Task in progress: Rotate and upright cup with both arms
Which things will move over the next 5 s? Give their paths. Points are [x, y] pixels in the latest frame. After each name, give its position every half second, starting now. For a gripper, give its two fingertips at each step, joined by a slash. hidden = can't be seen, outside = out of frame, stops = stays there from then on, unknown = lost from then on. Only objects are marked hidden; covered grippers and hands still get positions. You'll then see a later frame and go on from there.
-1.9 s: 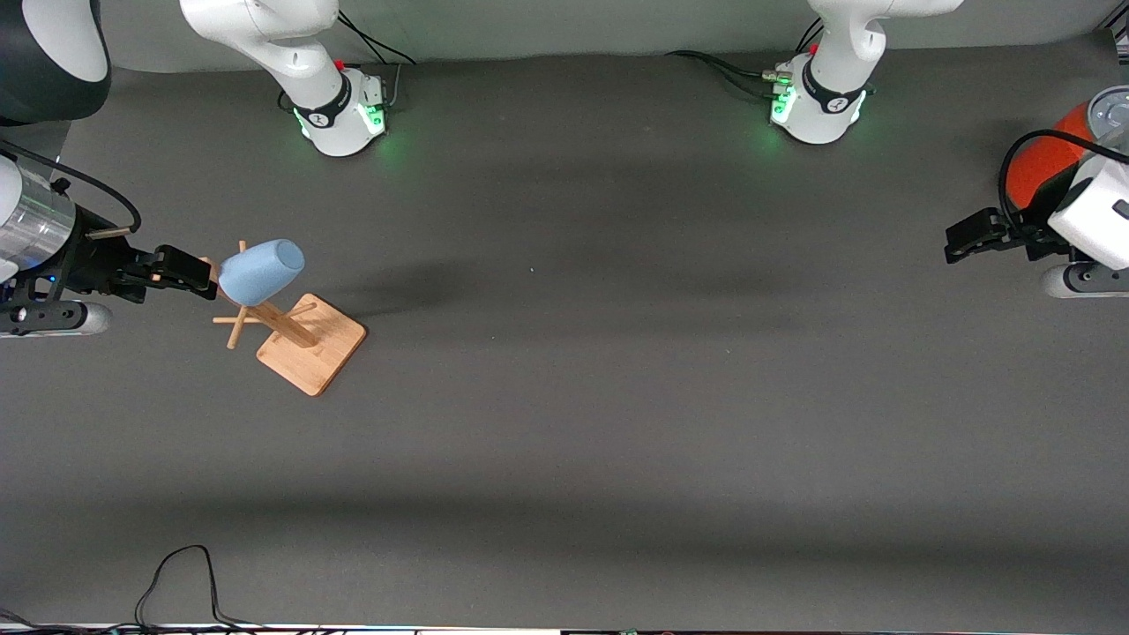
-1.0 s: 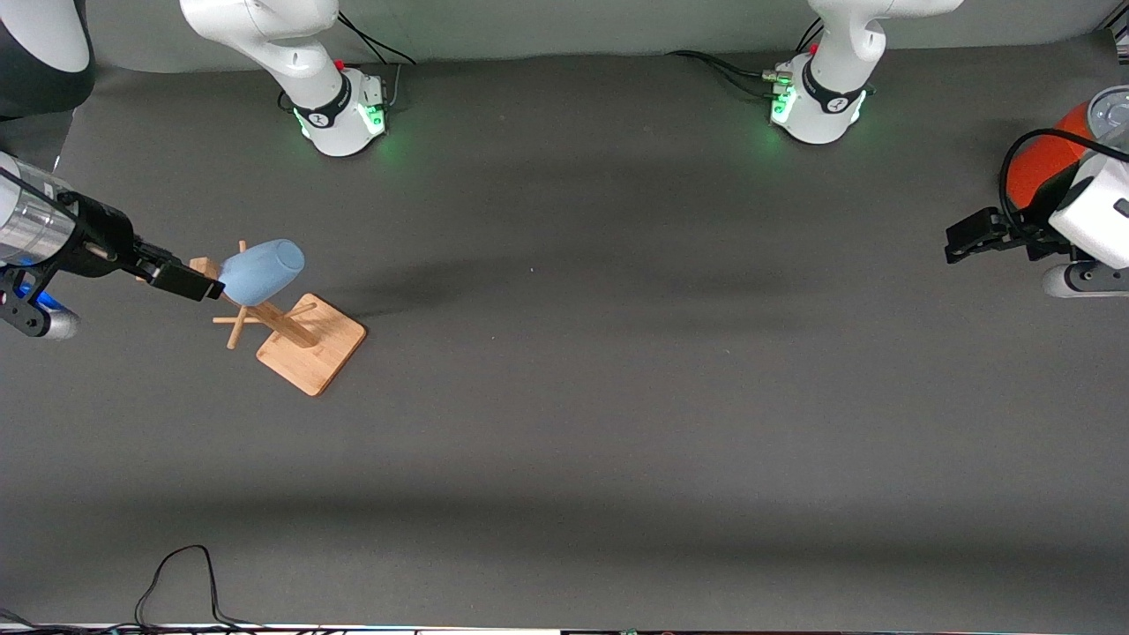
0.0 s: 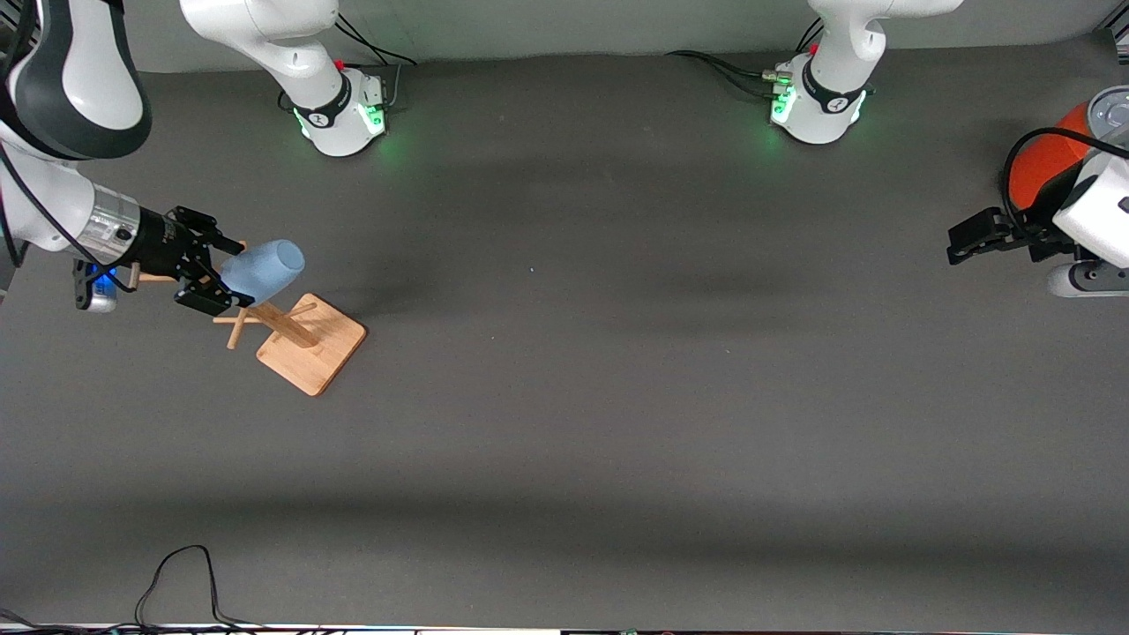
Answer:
light blue cup: [261, 272] [263, 273] [259, 266] [318, 253] [395, 254] [487, 267] [580, 280] [587, 282] [580, 285] [576, 279] [575, 277]
robot's left gripper: [954, 257]/[1030, 255] [955, 260]/[1031, 257] [955, 260]/[1031, 257] [955, 260]/[1031, 257] [954, 260]/[1030, 257] [953, 260]/[1029, 257] [953, 260]/[1029, 257] [953, 260]/[1029, 257] [953, 259]/[1029, 257] [950, 254]/[1025, 251] [876, 243]/[950, 237]
robot's right gripper: [241, 251]/[250, 300] [263, 262]/[269, 304] [261, 258]/[267, 299] [297, 244]/[300, 287] [431, 238]/[435, 282] [531, 248]/[537, 286] [571, 267]/[574, 302] [575, 265]/[578, 300] [578, 266]/[584, 307] [554, 253]/[571, 296] [448, 299]/[477, 340]

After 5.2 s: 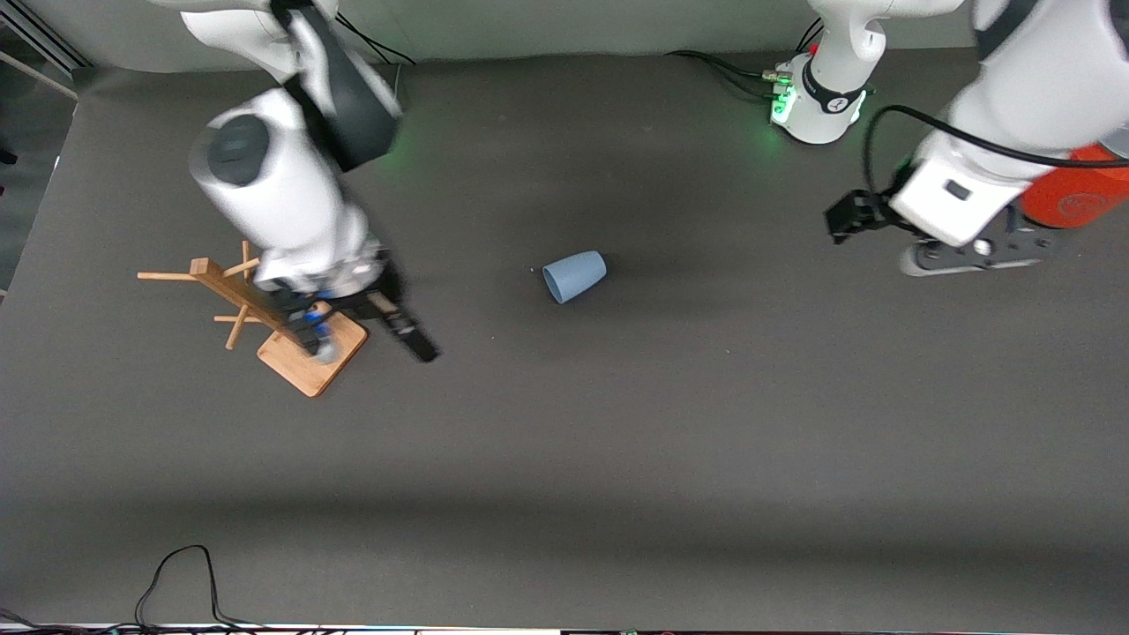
light blue cup: [575, 277] [575, 277] [575, 277] [575, 277] [575, 277] [575, 277] [575, 277] [578, 275] [574, 273] [586, 259] [611, 238]
robot's left gripper: [834, 236]/[906, 228] [705, 245]/[772, 225] [565, 255]/[621, 228] [523, 256]/[568, 232] [538, 271]/[576, 245] [554, 286]/[589, 259] [555, 280]/[590, 254] [561, 275]/[587, 255] [581, 260]/[584, 257] [580, 260]/[582, 258] [588, 241]/[591, 240]
robot's right gripper: [392, 319]/[426, 357] [211, 296]/[265, 313] [167, 264]/[227, 271] [178, 273]/[239, 277] [183, 274]/[244, 277] [194, 278]/[254, 281] [209, 273]/[271, 274] stops

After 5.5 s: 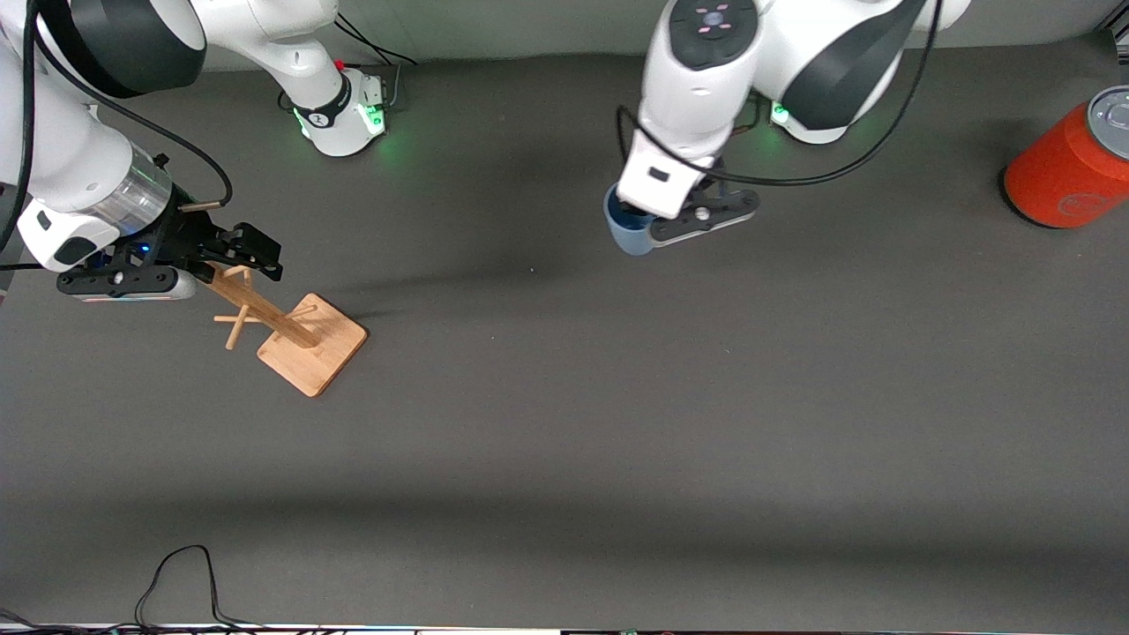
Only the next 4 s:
light blue cup: [633, 219] [639, 254] [630, 275] stops
robot's left gripper: [656, 214]/[660, 213] [656, 253]/[659, 253] [643, 274]/[646, 274] [640, 279]/[644, 279] [626, 277]/[659, 272] [634, 254]/[685, 245] [780, 255]/[840, 243] [923, 254]/[989, 244] [964, 245]/[1034, 237]
robot's right gripper: [215, 277]/[277, 275] [215, 277]/[277, 276] [216, 280]/[279, 278] [217, 281]/[280, 279] [217, 281]/[280, 280] [218, 281]/[280, 280] [220, 282]/[282, 280] [232, 283]/[295, 281] [238, 285]/[301, 283]

